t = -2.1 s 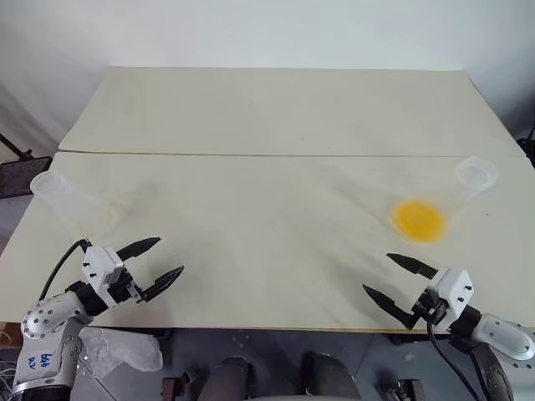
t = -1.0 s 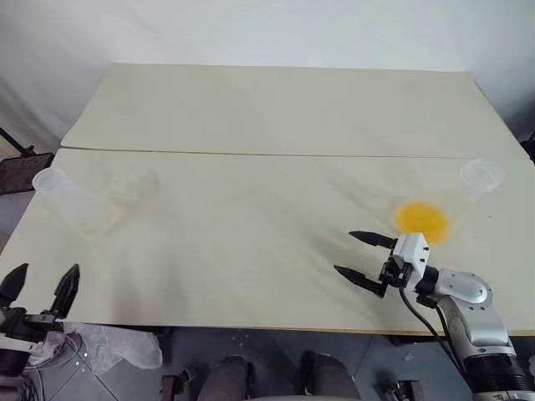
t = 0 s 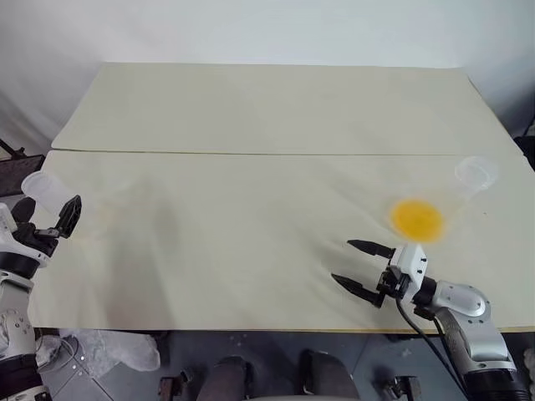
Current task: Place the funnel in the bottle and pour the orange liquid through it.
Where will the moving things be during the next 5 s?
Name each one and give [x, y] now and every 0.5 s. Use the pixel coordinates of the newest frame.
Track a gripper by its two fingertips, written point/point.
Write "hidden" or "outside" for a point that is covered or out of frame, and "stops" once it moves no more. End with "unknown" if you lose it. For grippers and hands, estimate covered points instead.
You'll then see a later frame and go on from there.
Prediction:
small translucent plastic flask: [77, 206] [71, 205] [115, 182] [215, 173] [295, 211] [309, 219] [308, 216] stops
clear plastic funnel: [127, 194] [123, 191] [121, 183] [116, 176] [116, 174] [124, 175] [127, 179] [128, 186] [126, 181] [115, 180] [94, 189]
left gripper: [33, 198]/[79, 195] [35, 189]/[76, 188] [95, 159]/[121, 170] [212, 146]/[226, 168] [304, 184]/[308, 210] [322, 193]/[326, 221] [323, 190]/[327, 227] [319, 186]/[324, 223] [307, 184]/[313, 219] [260, 190]/[271, 220] [166, 208]/[190, 228]
right gripper: [347, 241]/[331, 274] [349, 238]/[332, 270] [357, 236]/[340, 269] [371, 236]/[351, 272] [381, 238]/[356, 276] [389, 239]/[359, 274] [393, 236]/[361, 271] [395, 231]/[363, 267] [395, 230]/[363, 266] [392, 229]/[362, 265] [386, 226]/[361, 264]

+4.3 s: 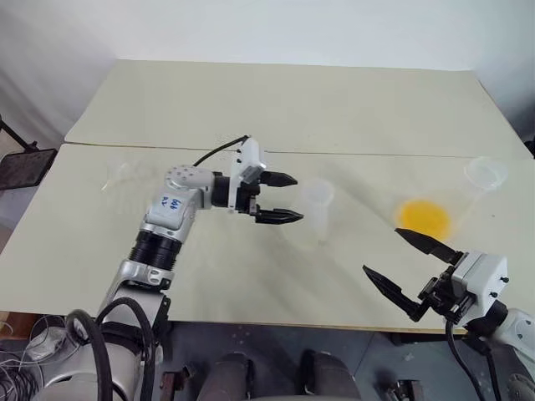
clear plastic funnel: [124, 176] [103, 186] [82, 195] [69, 211] [91, 208] [100, 201] [82, 189] [61, 184] [70, 220] [98, 204] [98, 186]
left gripper: [298, 182]/[303, 216] [204, 201]/[222, 224] [110, 220]/[141, 232] [29, 235]/[72, 236] [64, 220]/[102, 224] [79, 212]/[115, 218] [59, 207]/[97, 214] [39, 205]/[79, 213] [12, 213]/[56, 218] [76, 207]/[110, 213] [100, 203]/[115, 207]
right gripper: [395, 230]/[363, 266] [389, 227]/[361, 264] [383, 225]/[360, 263] [379, 224]/[359, 262] [378, 229]/[358, 266] stops

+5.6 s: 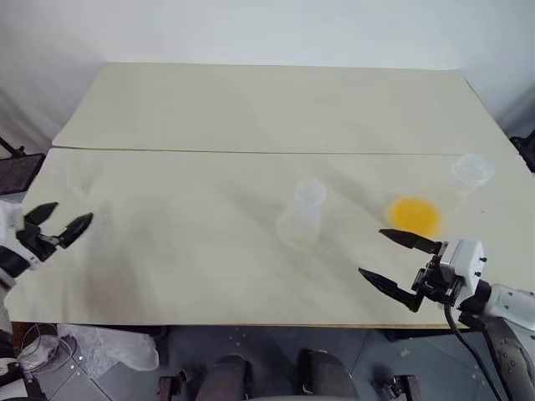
clear plastic funnel: [68, 178] [71, 214] [92, 202] [110, 193] [109, 195] [107, 197] [136, 189] [172, 181] [215, 171] [227, 206] [230, 224]
left gripper: [59, 203]/[93, 213] [18, 206]/[58, 209] [94, 213]/[110, 215] [105, 212]/[109, 215] [97, 205]/[114, 209] [86, 195]/[120, 202] [120, 187]/[143, 193] [159, 179]/[170, 183] [208, 171]/[211, 174] [221, 203]/[223, 206] [227, 216]/[231, 227]
right gripper: [379, 231]/[359, 268] [371, 228]/[351, 265] [369, 224]/[349, 261] [375, 228]/[354, 264] [376, 228]/[354, 264] [376, 227]/[354, 264] [380, 228]/[358, 264] [384, 228]/[361, 264] [388, 223]/[364, 260] [389, 222]/[360, 259] [388, 221]/[358, 257]

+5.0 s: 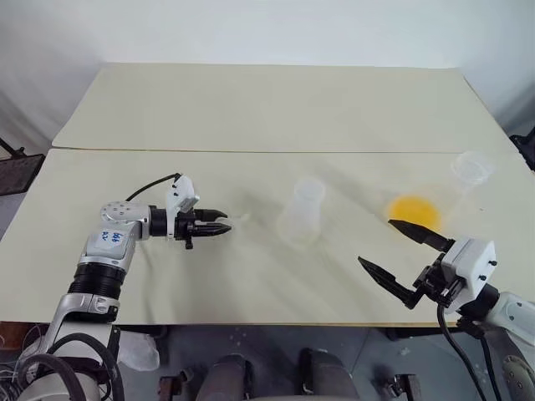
clear plastic funnel: [230, 224] [229, 227] [231, 229] [239, 226] [248, 220] [251, 216] [243, 215] [243, 220] [243, 220] [245, 205] [261, 135]
left gripper: [227, 216]/[232, 228] [213, 213]/[224, 237] [212, 223]/[226, 249] [231, 232]/[245, 254] [240, 228]/[247, 238] [242, 221]/[244, 225] [230, 206]/[236, 217] [222, 200]/[238, 225] [230, 218]/[239, 234] [235, 209]/[237, 212] [250, 142]/[252, 145]
right gripper: [388, 221]/[358, 256] [386, 221]/[358, 258] [384, 220]/[358, 257] [383, 220]/[358, 257] [384, 225]/[360, 262] [386, 227]/[361, 264] [388, 227]/[362, 264] [389, 228]/[363, 264] [390, 228]/[364, 263] [396, 227]/[368, 261] [399, 212]/[369, 248]

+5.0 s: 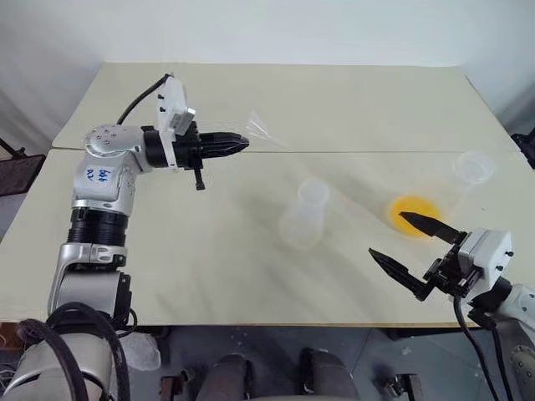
clear plastic funnel: [258, 133] [304, 162] [304, 158] [304, 157] [298, 163] [311, 170] [317, 169] [318, 175] [318, 186] stops
left gripper: [247, 140]/[249, 144] [292, 161]/[293, 165] [291, 156]/[291, 161] [290, 156]/[290, 161] [284, 163]/[284, 168] [296, 173]/[295, 178] [303, 170]/[302, 175] [303, 174]/[301, 179] [318, 162]/[291, 197] [290, 114]/[280, 170] [251, 202]/[256, 236]
right gripper: [399, 213]/[369, 248] [400, 203]/[367, 239] [402, 210]/[367, 244] [403, 212]/[367, 245] [404, 212]/[369, 245] [404, 212]/[368, 246] [405, 213]/[369, 246] [402, 215]/[367, 247] [401, 216]/[366, 248] [422, 217]/[385, 248] [483, 236]/[427, 247]

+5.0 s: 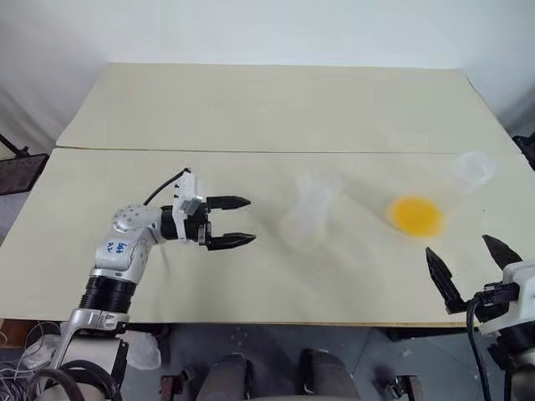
large clear flask with orange liquid: [436, 199] [436, 199] [436, 199] [436, 199] [437, 193] [409, 165] [400, 150] [391, 134] [385, 120] [379, 119] [377, 114]
left gripper: [251, 202]/[256, 236] [257, 200]/[262, 238] [255, 202]/[262, 239] [254, 201]/[263, 239] [254, 200]/[263, 238] [253, 197]/[260, 234] [254, 196]/[260, 232] [254, 195]/[259, 231] [255, 194]/[259, 230] stops
right gripper: [483, 236]/[427, 247] [505, 206]/[451, 212] [486, 181]/[436, 191] [486, 166]/[434, 172] [473, 164]/[437, 167] [435, 132]/[397, 145] [402, 140]/[380, 135] [368, 148]/[363, 126] [342, 155]/[348, 119] [336, 160]/[339, 128] [334, 155]/[335, 125]

